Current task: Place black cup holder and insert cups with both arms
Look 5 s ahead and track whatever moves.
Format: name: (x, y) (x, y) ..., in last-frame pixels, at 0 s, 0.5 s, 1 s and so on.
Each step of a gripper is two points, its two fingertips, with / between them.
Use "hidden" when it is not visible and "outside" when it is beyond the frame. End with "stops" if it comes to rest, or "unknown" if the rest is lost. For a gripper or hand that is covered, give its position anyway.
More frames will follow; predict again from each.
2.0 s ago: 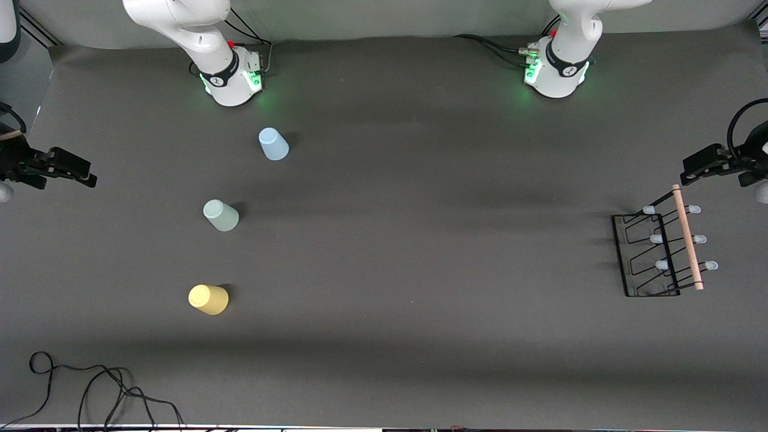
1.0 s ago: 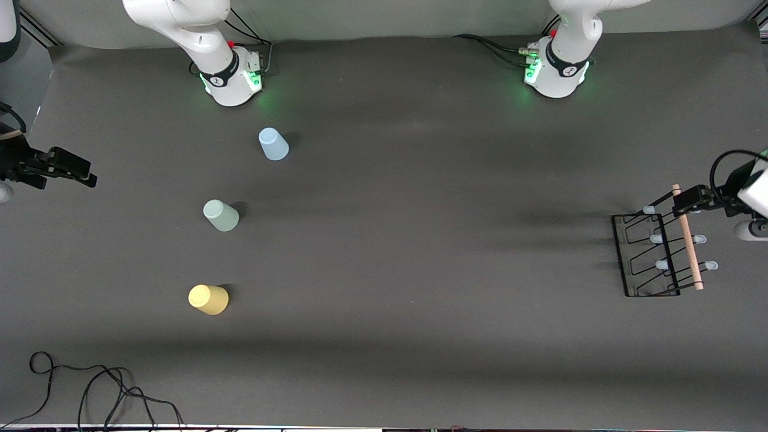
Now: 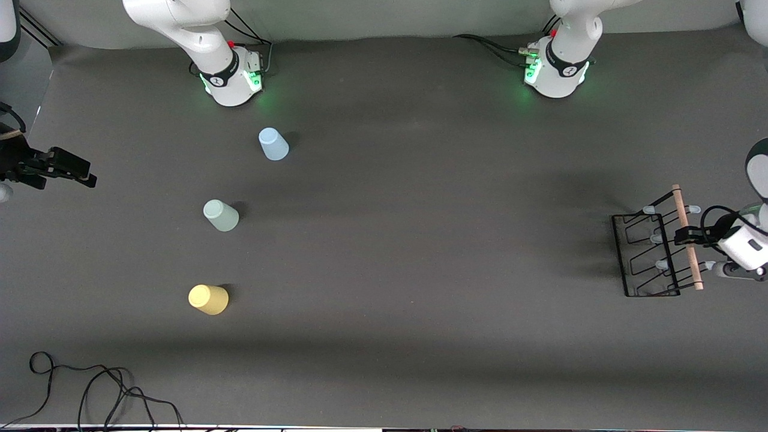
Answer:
black wire cup holder with wooden handle: (660, 246) (658, 249) (621, 246) (531, 234) (446, 216) (377, 198) (364, 197) stops
pale green cup: (221, 215) (221, 215) (221, 215) (221, 215) (221, 215) (221, 215) (221, 215) (221, 215) (221, 215) (213, 211) (195, 201)
robot's left gripper: (677, 241)/(705, 243) (677, 243)/(684, 243) (646, 242)/(654, 242) (524, 224)/(531, 223) (413, 195)/(420, 195) (367, 184)/(373, 184) (352, 185)/(365, 186) (362, 198)/(400, 197) (504, 225)/(550, 219) (639, 220)/(688, 214) (660, 210)/(708, 201)
robot's right gripper: (46, 185)/(93, 183) (46, 185)/(93, 183) (46, 185)/(93, 183) (47, 185)/(93, 183) (48, 185)/(95, 183) (50, 185)/(96, 184) (87, 180)/(132, 176) (119, 168)/(159, 164) (172, 199)/(206, 195) (194, 214)/(225, 211) (205, 211)/(226, 209)

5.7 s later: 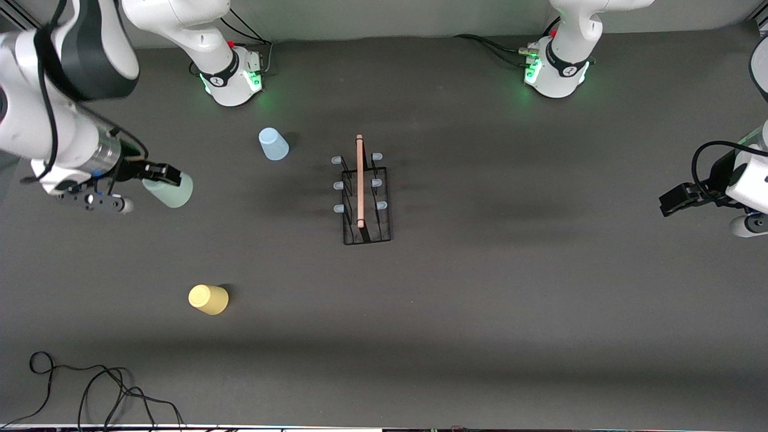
pale green cup: (169, 187) (229, 172) (288, 157) (330, 151) (335, 160) (340, 167) stops
robot's left gripper: (665, 212)/(714, 203) (664, 212)/(713, 203) (663, 212)/(712, 203) (664, 212)/(713, 203) (662, 212)/(711, 203) (658, 211)/(707, 203) (657, 212)/(706, 203) (651, 211)/(697, 203) (658, 199)/(708, 194) stops
robot's right gripper: (152, 179)/(178, 182) (232, 137)/(253, 152) (312, 120)/(329, 137) (327, 139)/(341, 155) (327, 148)/(343, 167) (305, 138)/(327, 165) (196, 187)/(229, 204) (139, 267)/(177, 269) (177, 300)/(211, 302) (184, 300)/(215, 301) (190, 296)/(212, 296)

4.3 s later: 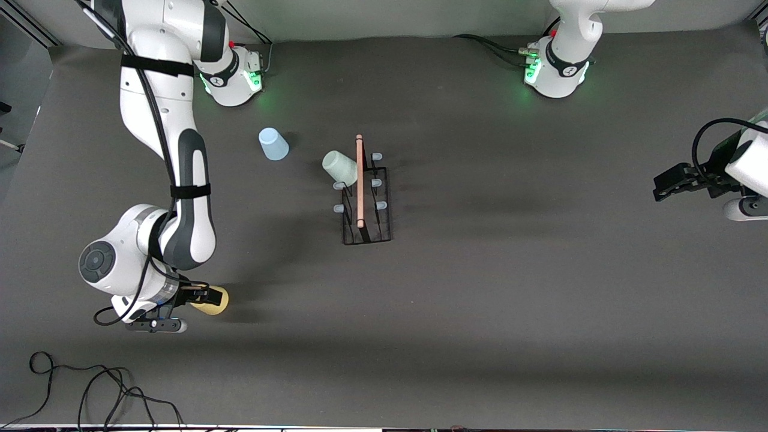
yellow cup: (209, 299) (208, 298) (191, 275) (221, 219) (262, 215) (303, 212) (335, 209) (339, 211) stops
robot's right gripper: (185, 301)/(217, 302) (190, 301)/(215, 301) (171, 279)/(196, 280) (204, 214)/(229, 224) (293, 183)/(314, 200) (316, 195)/(335, 211) (321, 202)/(338, 217) (328, 204)/(345, 221) (320, 188)/(346, 212) (260, 158)/(293, 184) (164, 156)/(205, 174)

